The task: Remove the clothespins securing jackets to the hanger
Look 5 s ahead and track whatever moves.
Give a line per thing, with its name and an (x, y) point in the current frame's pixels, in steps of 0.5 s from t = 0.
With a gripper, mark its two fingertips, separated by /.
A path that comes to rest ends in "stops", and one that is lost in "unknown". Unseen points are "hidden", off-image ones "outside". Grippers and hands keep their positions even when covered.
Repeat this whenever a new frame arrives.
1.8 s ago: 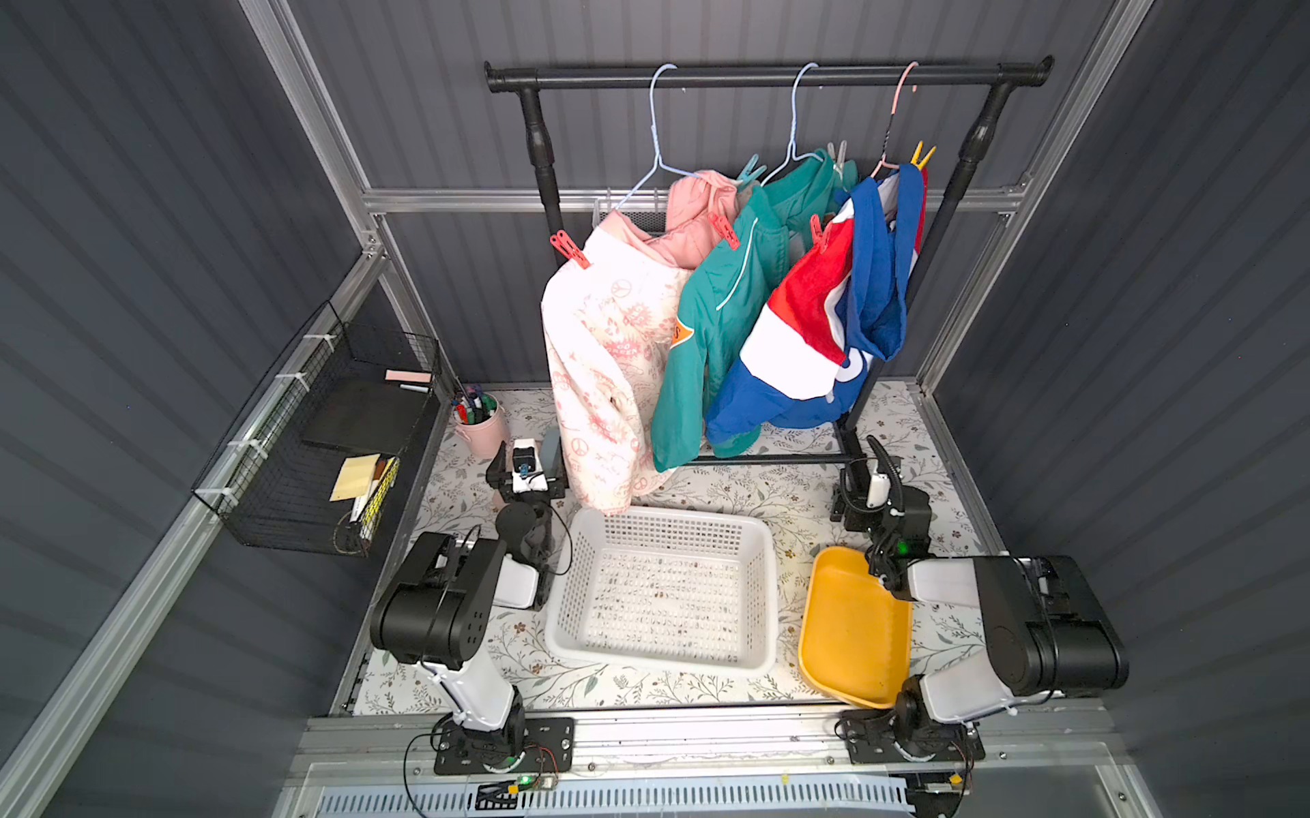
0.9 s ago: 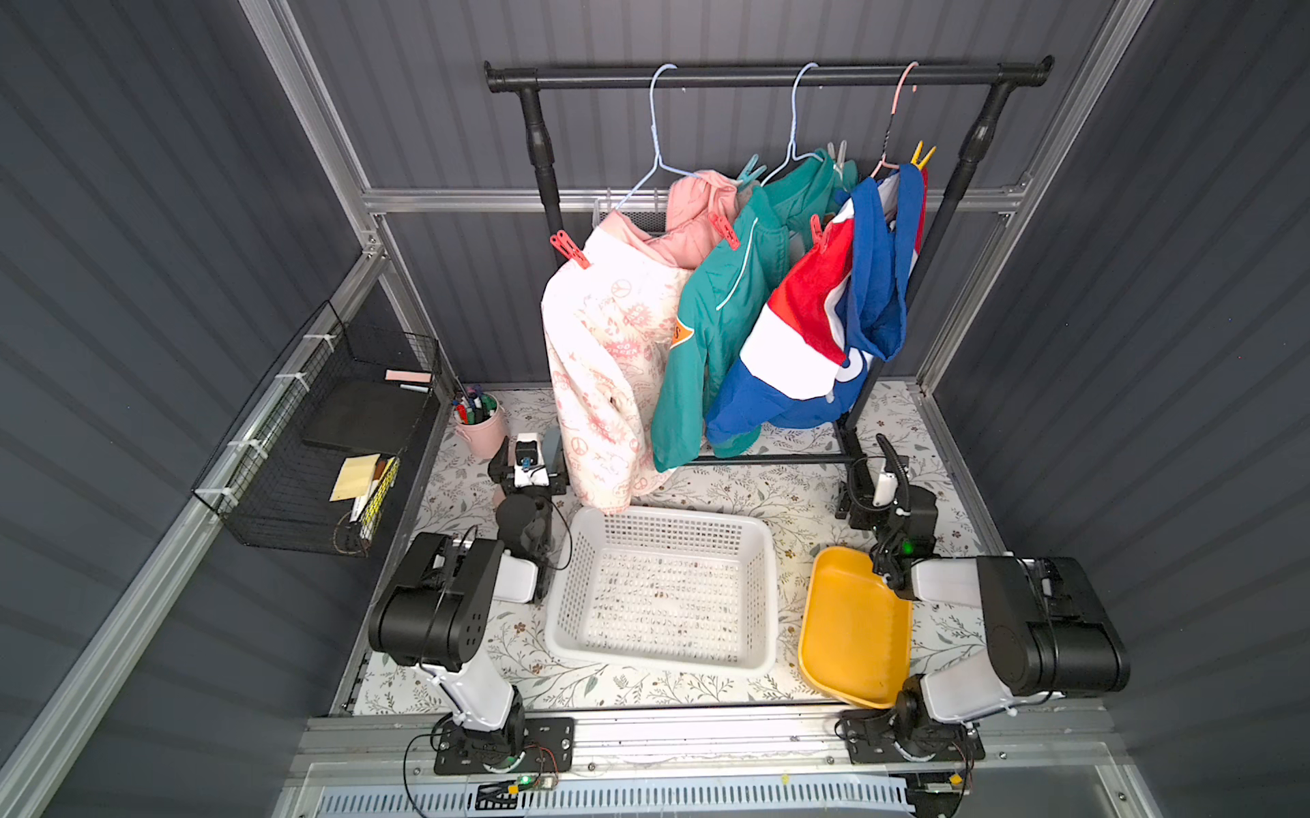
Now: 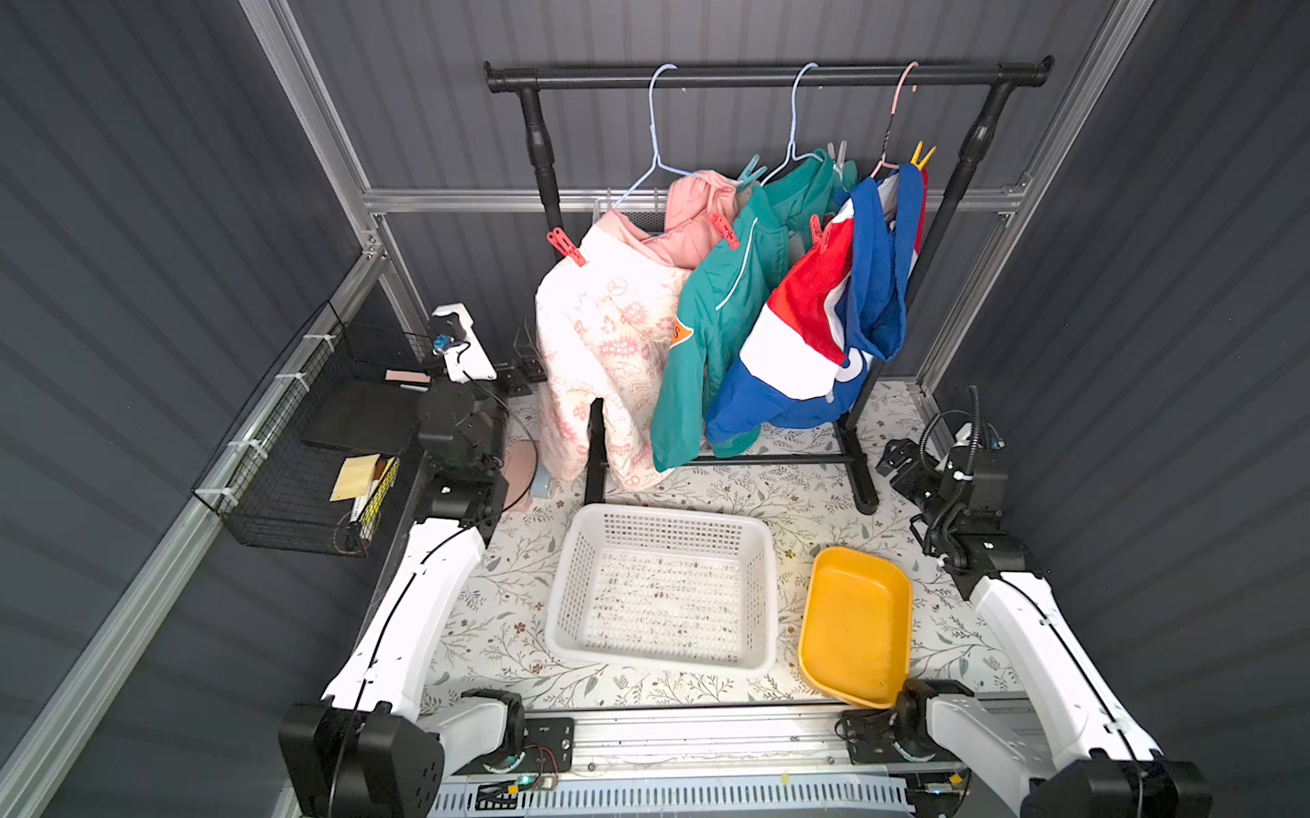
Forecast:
light blue hanger: (655, 178) (657, 178) (659, 178) (657, 177) (655, 175) (653, 174) (656, 176) (664, 176) (679, 164) (658, 145) (637, 127)
red clothespin: (565, 245) (568, 247) (570, 249) (567, 246) (561, 241) (557, 237) (562, 242) (571, 242) (582, 227) (545, 215) (508, 202)
teal clothespin: (749, 172) (752, 171) (755, 170) (754, 170) (752, 170) (751, 170) (751, 170) (754, 171) (765, 170) (751, 142) (737, 115)
robot's left gripper: (459, 323)/(526, 315) (480, 175)/(550, 207) (503, 238)/(544, 266) (511, 243)/(558, 281) (490, 216)/(545, 256) (535, 255)/(561, 276) (551, 257)/(566, 272) (578, 269)/(581, 271) (583, 248)/(586, 249) (557, 209)/(560, 211) (511, 238)/(515, 240)
robot's right gripper: (887, 443)/(930, 474) (826, 436)/(872, 448) (806, 433)/(850, 441) (798, 437)/(839, 444) (793, 438)/(833, 446) (791, 435)/(831, 444) (787, 437)/(827, 446) (745, 434)/(787, 427) (675, 425)/(715, 407) (661, 404)/(703, 392) (703, 375)/(751, 377)

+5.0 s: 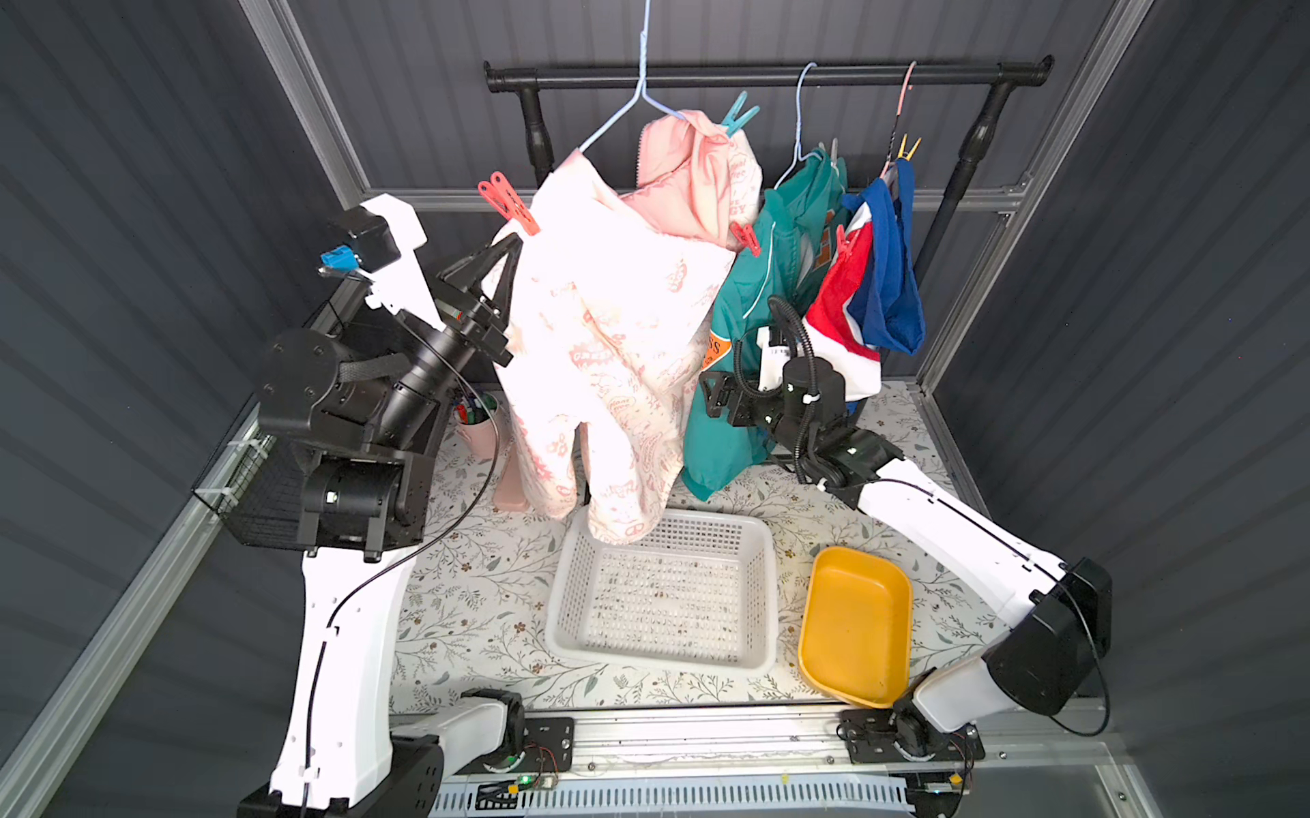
pink floral jacket: (612, 317) (614, 358) (616, 400) (621, 417) (610, 410) (616, 425) (644, 438) (658, 452) (677, 479) (680, 507) (669, 519)
light blue hanger: (637, 127) (641, 172) (646, 217) (671, 237) (661, 227) (677, 245) (700, 263) (707, 299) (718, 337) (717, 375) (692, 384)
red clothespin: (508, 202) (503, 246) (499, 289) (517, 302) (491, 308) (496, 321) (540, 312) (570, 330) (591, 367) (600, 409) (585, 423)
teal clothespin: (737, 115) (741, 160) (746, 205) (774, 230) (772, 207) (795, 222) (810, 254) (804, 300) (818, 338) (815, 368) (782, 384)
robot's left gripper: (511, 237)/(515, 240) (495, 273)/(500, 274) (502, 323)/(506, 326) (525, 332)/(529, 337) (478, 332)/(484, 337) (495, 350)/(501, 355) (547, 335)/(551, 340) (567, 351)/(570, 355) (588, 389)/(591, 393) (600, 440)/(602, 443) (584, 443)/(587, 446)
robot's right gripper: (703, 375)/(751, 377) (744, 367)/(793, 377) (757, 348)/(802, 362) (742, 376)/(782, 390) (766, 368)/(805, 386) (753, 357)/(791, 376) (728, 380)/(760, 395) (718, 424)/(751, 434) (737, 447)/(776, 460) (745, 460)/(784, 474) (712, 485)/(752, 497)

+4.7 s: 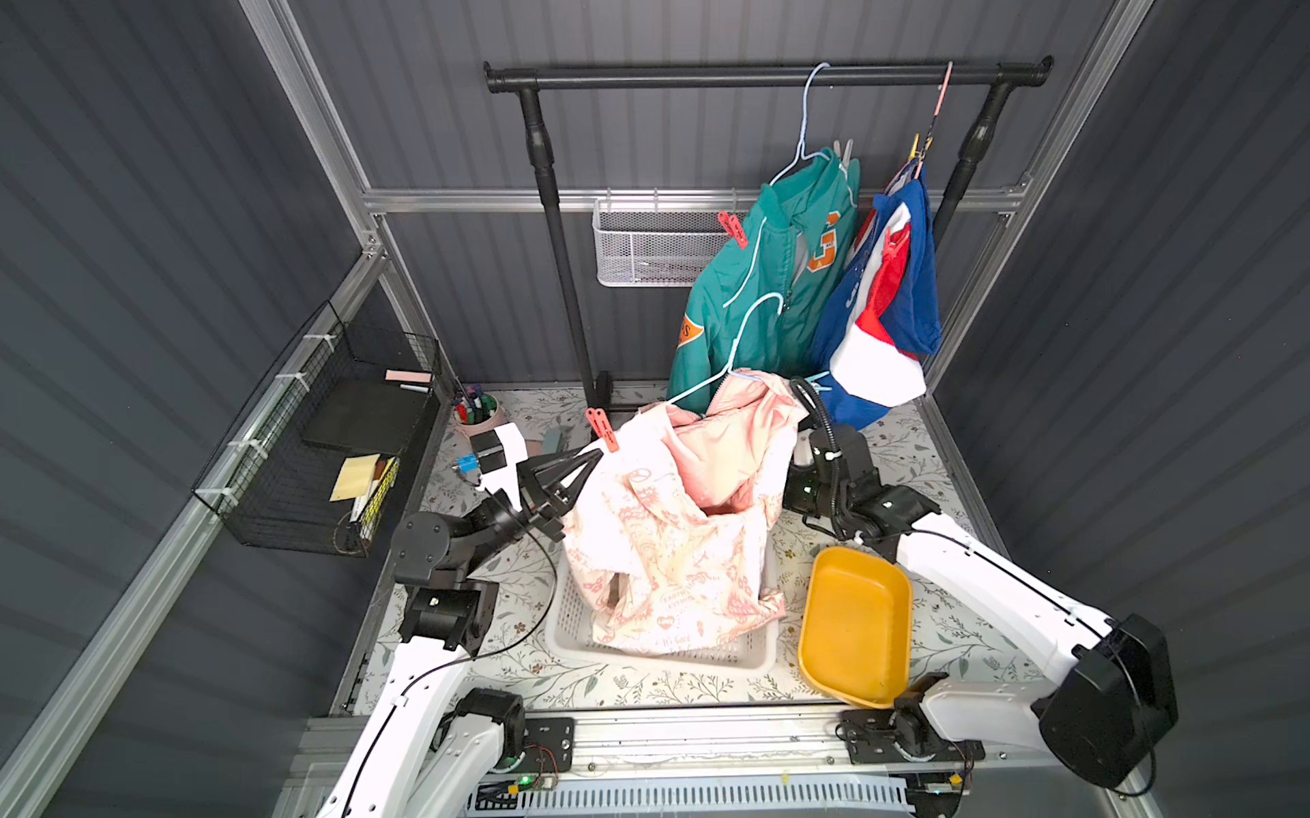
pink floral jacket: (680, 519) (669, 529) (667, 548) stops
light blue hanger: (714, 393) (696, 400) (705, 432) (715, 440) stops
red clothespin: (602, 429) (592, 437) (604, 465) (606, 473) (614, 475) (616, 476) (602, 460) (599, 456) (604, 463) (613, 470) (621, 478)
teal clothespin: (811, 382) (780, 401) (777, 434) (788, 442) hidden hidden (792, 481) (795, 478) stops
robot's left gripper: (599, 448)/(601, 451) (585, 449)/(588, 452) (601, 482)/(603, 485) (604, 490)/(606, 493) (609, 491)/(611, 494) (610, 493)/(612, 496) (592, 467)/(619, 498) (507, 400)/(565, 428) (580, 357)/(621, 400) (668, 390)/(696, 431) (684, 424)/(706, 456)
robot's right gripper: (731, 471)/(771, 485) (699, 496)/(741, 507) (737, 510)/(782, 525) (762, 506)/(807, 507) (736, 453)/(766, 441) (721, 428)/(733, 424) (721, 421)/(723, 420) (730, 414)/(733, 413) (728, 420)/(730, 419) stops

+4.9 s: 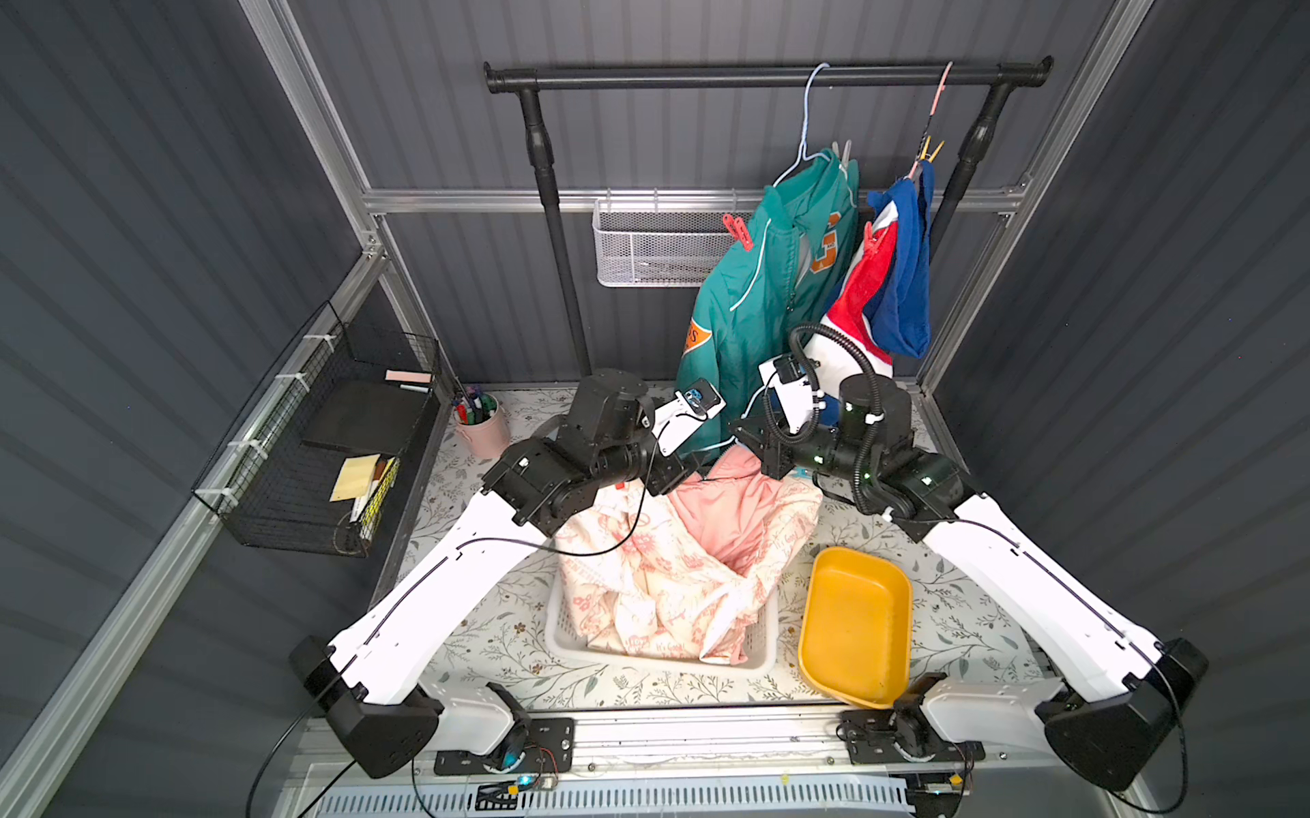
light blue hanger: (716, 448) (719, 452) (708, 463) (678, 484) (668, 487) (664, 494) (674, 503) (680, 503) (696, 518) (713, 536) (718, 542)
red clothespin: (620, 474) (626, 491) (628, 499) hidden hidden (573, 564) hidden hidden hidden hidden hidden
teal clothespin: (804, 474) hidden hidden (768, 462) (764, 459) (747, 467) (756, 475) (760, 467) (764, 471) (770, 483) (772, 487)
robot's left gripper: (682, 420)/(705, 455) (703, 450)/(712, 463) (689, 470)/(690, 472) (663, 488)/(665, 491) (659, 489)/(661, 491) (653, 493)/(654, 495) (669, 508)/(671, 510) (668, 507)/(670, 509) (689, 519)/(692, 521) (714, 547)/(716, 549) (720, 560)/(722, 562)
robot's right gripper: (731, 425)/(733, 423) (729, 428)/(731, 426) (735, 428)/(770, 408) (794, 500)/(820, 510) (748, 543)/(764, 547) (708, 547)/(709, 547) (729, 548)/(761, 556) (779, 472)/(808, 492) (770, 469)/(798, 491) stops

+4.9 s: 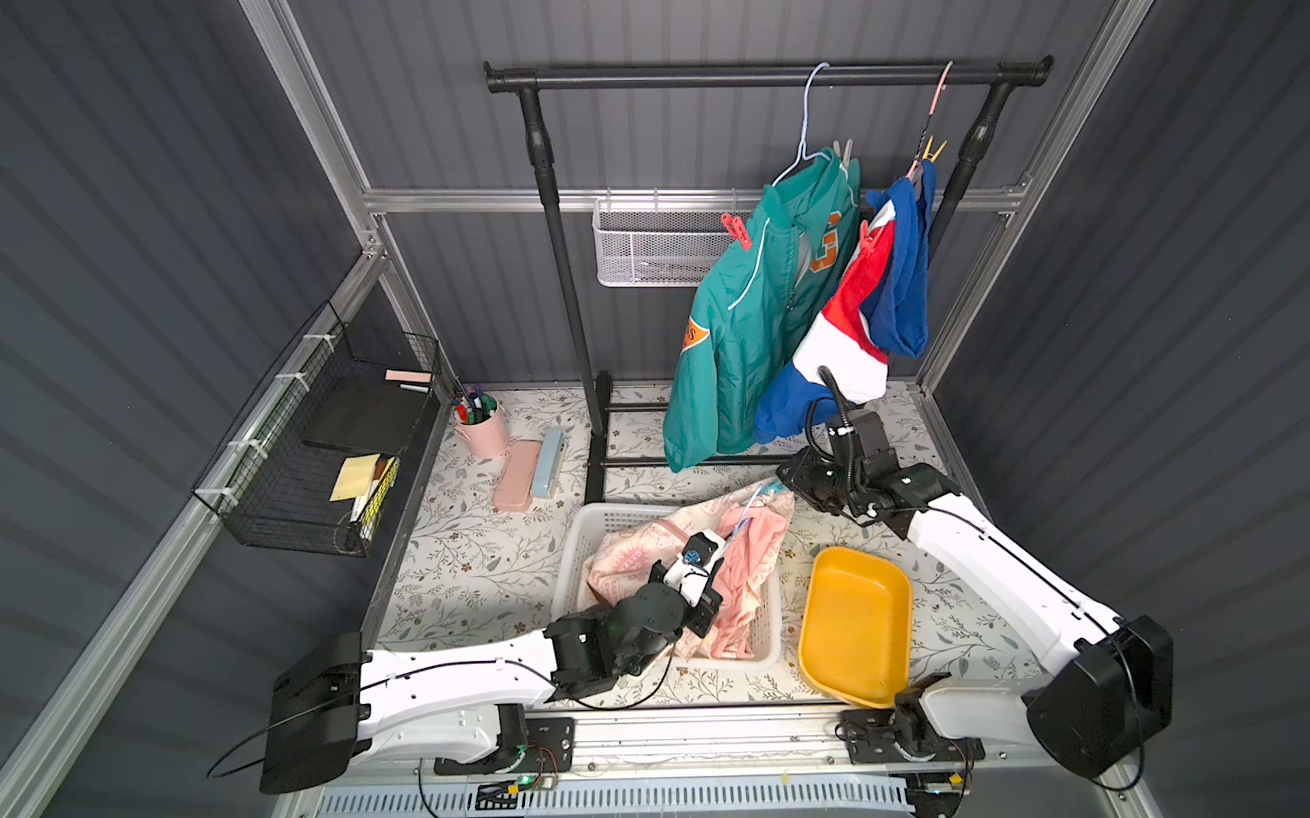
light blue hanger: (718, 542) (718, 542) (716, 542) (715, 541) (713, 540) (712, 540) (711, 534) (709, 522) stops
teal clothespin: (772, 487) (772, 487) (776, 489) (796, 517) (817, 545) (823, 553) (815, 538) hidden hidden hidden hidden
yellow tray: (856, 626) (856, 626) (856, 626) (854, 623) (852, 621) (847, 605) (839, 583) stops
robot's left gripper: (720, 560)/(722, 561) (722, 561)/(724, 563) (720, 559)/(722, 561) (716, 557)/(718, 559) (715, 558)/(717, 559) (714, 557)/(716, 559) (718, 554)/(720, 556) (716, 540)/(719, 542) (707, 525)/(709, 526) (713, 528)/(716, 529) (704, 491)/(738, 518)
robot's right gripper: (778, 470)/(794, 482) (779, 473)/(790, 483) (787, 476)/(791, 479) (846, 502)/(850, 505) (851, 572)/(855, 575) (824, 536)/(827, 539) (810, 494)/(845, 517) (729, 501)/(759, 492) (717, 500)/(747, 486) (709, 496)/(718, 491) (717, 482)/(719, 481)

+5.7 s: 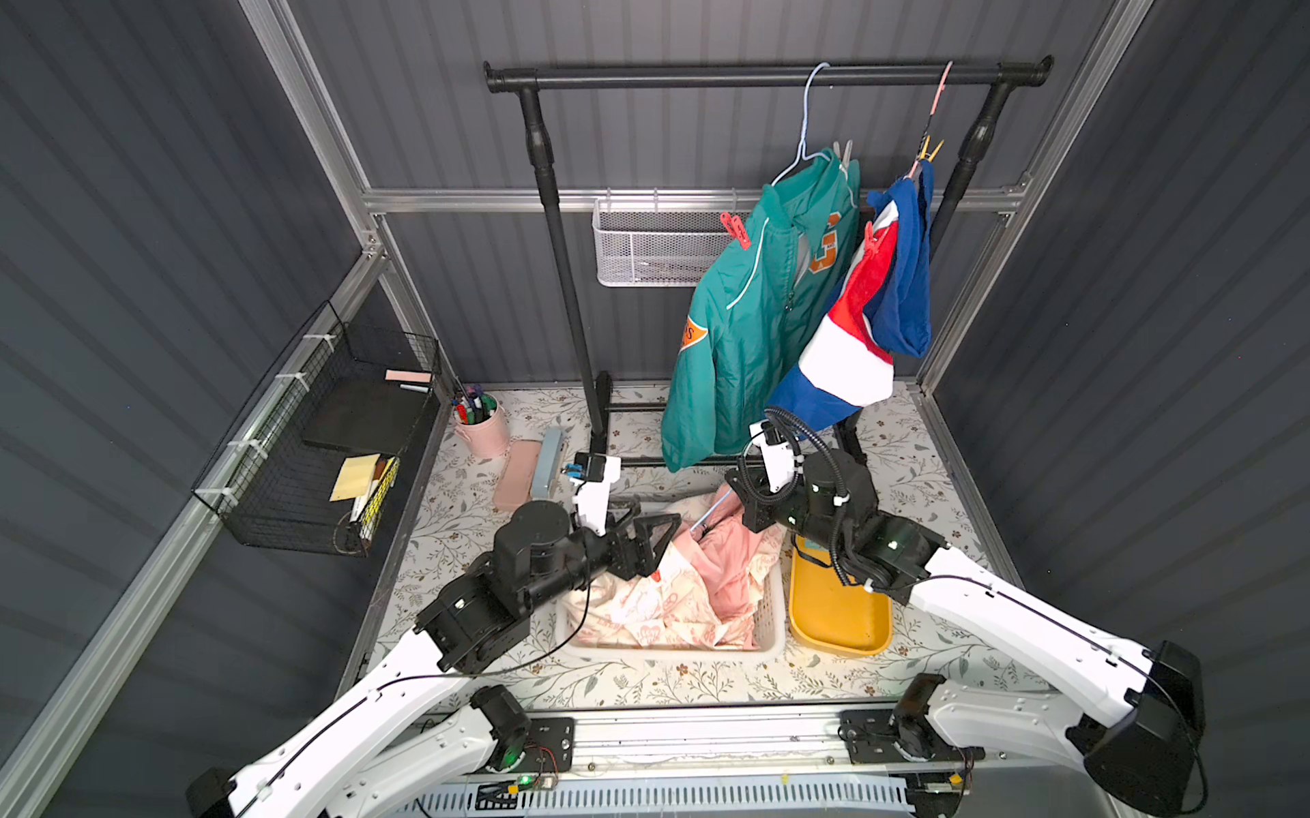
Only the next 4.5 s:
light blue hanger: (712, 511) (712, 511) (712, 511) (712, 511) (712, 510) (708, 507) (688, 497) stops
red clothespin: (649, 564) (647, 560) (647, 558) (645, 556) (639, 543) (635, 519) (659, 489) (678, 479) stops
robot's left gripper: (640, 507)/(679, 520) (630, 537)/(668, 542) (638, 548)/(663, 549) (641, 546)/(657, 546) (643, 535)/(651, 535) (630, 503)/(639, 502) (656, 473)/(664, 473) (676, 461)/(683, 462) (683, 465)/(691, 466) (686, 466)/(692, 467)
robot's right gripper: (728, 474)/(730, 473) (730, 471)/(733, 470) (729, 470)/(731, 469) (729, 469)/(732, 468) (730, 468)/(732, 467) (722, 467)/(725, 466) (689, 485)/(717, 475) (688, 501)/(716, 476) (666, 503)/(686, 481) (670, 495)/(681, 483)

